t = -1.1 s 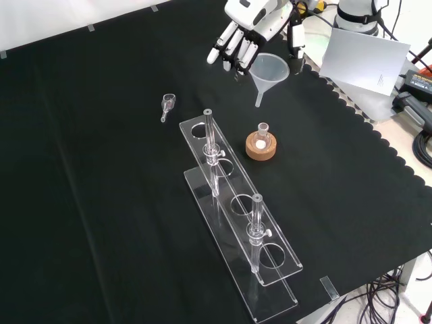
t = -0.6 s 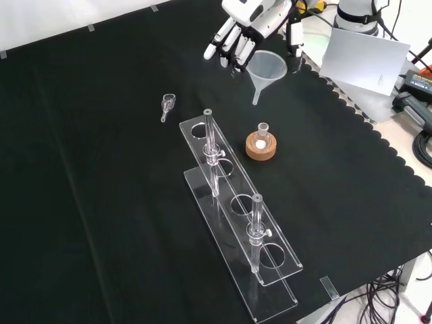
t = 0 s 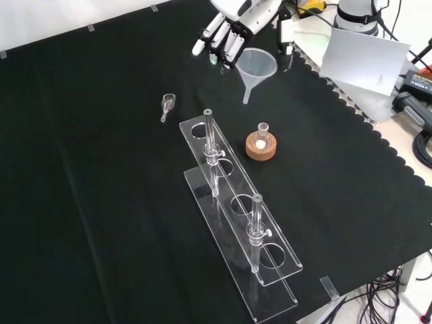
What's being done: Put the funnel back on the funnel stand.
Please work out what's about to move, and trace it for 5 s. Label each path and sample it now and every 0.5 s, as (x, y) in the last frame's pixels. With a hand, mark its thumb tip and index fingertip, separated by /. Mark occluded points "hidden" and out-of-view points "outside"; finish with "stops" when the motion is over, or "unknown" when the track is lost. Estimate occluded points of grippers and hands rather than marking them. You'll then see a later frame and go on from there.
translucent plastic funnel: (255, 69) (238, 67) (209, 74) (200, 87) (199, 94) (198, 99) (198, 104) (197, 109) (197, 114) (202, 116) (203, 119)
white five-fingered robot hand: (285, 69)/(225, 72) (267, 68)/(205, 72) (240, 76)/(176, 80) (230, 90)/(168, 94) (228, 97)/(168, 102) (227, 101)/(167, 108) (227, 106)/(168, 115) (225, 110)/(166, 120) (225, 114)/(167, 124) (230, 118)/(172, 129) (234, 120)/(172, 131)

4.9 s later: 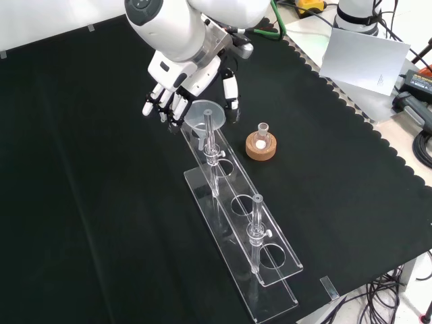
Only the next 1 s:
white five-fingered robot hand: (233, 122)/(173, 132) (237, 115)/(168, 126) (240, 109)/(162, 119)

